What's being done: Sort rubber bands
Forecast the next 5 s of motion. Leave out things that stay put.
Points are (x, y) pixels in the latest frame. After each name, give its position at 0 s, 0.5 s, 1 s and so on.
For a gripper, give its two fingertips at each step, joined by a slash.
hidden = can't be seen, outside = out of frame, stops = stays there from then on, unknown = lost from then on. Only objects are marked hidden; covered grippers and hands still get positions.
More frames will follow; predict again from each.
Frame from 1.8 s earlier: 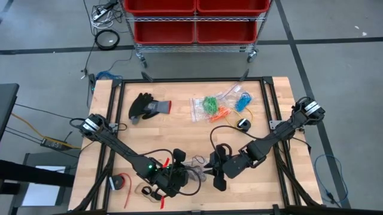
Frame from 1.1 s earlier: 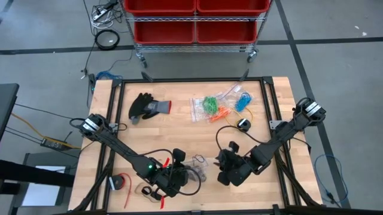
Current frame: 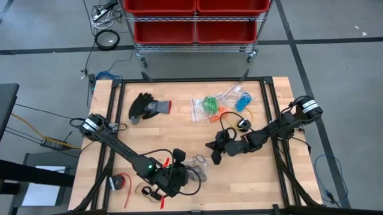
black rubber band: (199, 159) (199, 159) (199, 160) (199, 160) (199, 160) (200, 159) (201, 160) (206, 164) (210, 167) hidden hidden
robot's right gripper: (207, 145)/(207, 145) (199, 146)/(199, 146) (203, 150)/(203, 150) (202, 156)/(202, 156) (200, 159)/(200, 159) (201, 158)/(201, 158) (204, 152)/(204, 152) (209, 154)/(209, 153) (209, 165)/(211, 158) (207, 163)/(208, 159) (211, 158)/(211, 158)

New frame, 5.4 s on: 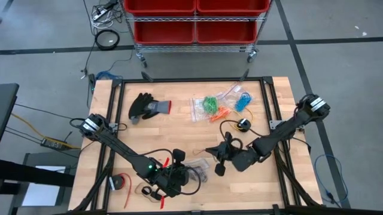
black rubber band: (199, 152) (194, 155) (190, 159) (189, 162) (193, 165) (196, 168) hidden hidden hidden hidden hidden
robot's right gripper: (207, 151)/(207, 151) (201, 152)/(201, 152) (194, 158)/(194, 158) (196, 161)/(196, 161) (201, 164)/(201, 164) (203, 168)/(203, 168) (203, 169)/(203, 169) (203, 170)/(204, 167) (211, 160)/(212, 157) (213, 164)/(213, 161) (206, 172)/(207, 170)

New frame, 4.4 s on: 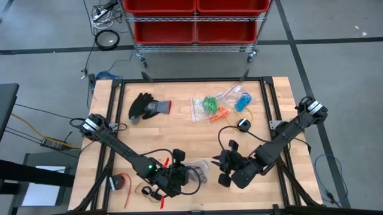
clear bag of black rubber bands: (194, 171) (194, 171) (194, 171) (195, 171) (195, 171) (194, 170) (193, 169) (192, 167) (191, 163) (192, 159) (193, 159)
robot's left gripper: (191, 168)/(191, 168) (193, 169)/(193, 169) (193, 169)/(193, 169) (193, 169)/(193, 169) (194, 170)/(194, 170) (196, 169)/(196, 169) (195, 172)/(195, 172) (191, 166)/(191, 166) (187, 165)/(187, 165) (186, 159)/(186, 159) (186, 158)/(186, 158)
robot's right gripper: (212, 162)/(213, 159) (207, 173)/(208, 170) (205, 172)/(205, 170) (203, 169)/(203, 167) (204, 167)/(204, 167) (204, 168)/(204, 168) (204, 168)/(204, 168) (206, 166)/(206, 166) (206, 164)/(206, 164) (210, 161)/(211, 155) (221, 164)/(223, 158)

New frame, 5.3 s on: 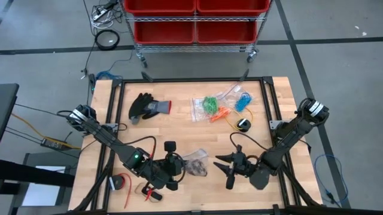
clear bag of black rubber bands: (195, 163) (195, 162) (196, 160) (198, 160) (198, 161) (199, 162) (202, 160) (205, 159) (203, 157) (203, 157) (202, 160)
robot's left gripper: (189, 162)/(189, 162) (190, 162)/(190, 163) (190, 162)/(190, 162) (189, 156)/(189, 158) (190, 163)/(190, 165) (183, 147)/(184, 156) (171, 140)/(173, 149) (178, 157)/(178, 166) (182, 156)/(182, 164) (186, 157)/(184, 165) (186, 161)/(185, 164)
robot's right gripper: (214, 163)/(216, 157) (205, 161)/(207, 154) (202, 159)/(202, 157) (203, 159)/(203, 159) (203, 159)/(203, 159) (206, 160)/(206, 160) (213, 158)/(213, 158) (212, 156)/(212, 156) (210, 154)/(210, 154) stops

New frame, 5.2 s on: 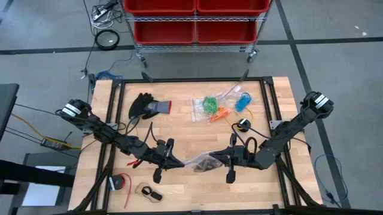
clear bag of black rubber bands: (202, 162) (196, 162) (189, 162) (183, 162) (177, 162) (176, 164) stops
robot's left gripper: (184, 166)/(184, 166) (179, 160)/(179, 160) (170, 155)/(170, 155) (166, 161)/(166, 161) (169, 163)/(169, 163) (170, 164)/(169, 164) (168, 162)/(168, 162) (171, 161)/(171, 161) (173, 162)/(173, 162) (173, 168)/(173, 168) (172, 167)/(172, 167)
robot's right gripper: (210, 154)/(210, 154) (210, 160)/(210, 160) (210, 163)/(210, 163) (190, 166)/(190, 158) (173, 162)/(174, 155) (170, 168)/(169, 161) (168, 167)/(169, 160) (170, 167)/(171, 161) (173, 165)/(174, 159) (174, 164)/(174, 162) (175, 169)/(175, 167)

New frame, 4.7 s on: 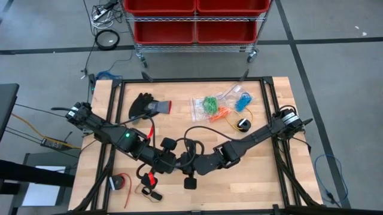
clear bag of black rubber bands: (175, 167) (178, 167) (180, 167) (181, 168) (181, 169) stops
robot's left gripper: (172, 168)/(172, 168) (171, 166)/(171, 166) (165, 164)/(165, 164) (164, 163)/(164, 163) (164, 164)/(164, 164) (169, 167)/(169, 167) (169, 169)/(169, 169) (171, 171)/(171, 171) (169, 169)/(169, 169) (165, 166)/(165, 166) (166, 166)/(166, 166)
robot's right gripper: (172, 167)/(173, 163) (178, 169)/(178, 168) (192, 171)/(192, 171) (202, 176)/(202, 176) (191, 175)/(193, 166) (175, 175)/(176, 166) (170, 176)/(170, 168) (171, 172)/(171, 171) (176, 173)/(176, 173) (191, 173)/(191, 173) (182, 177)/(183, 174)

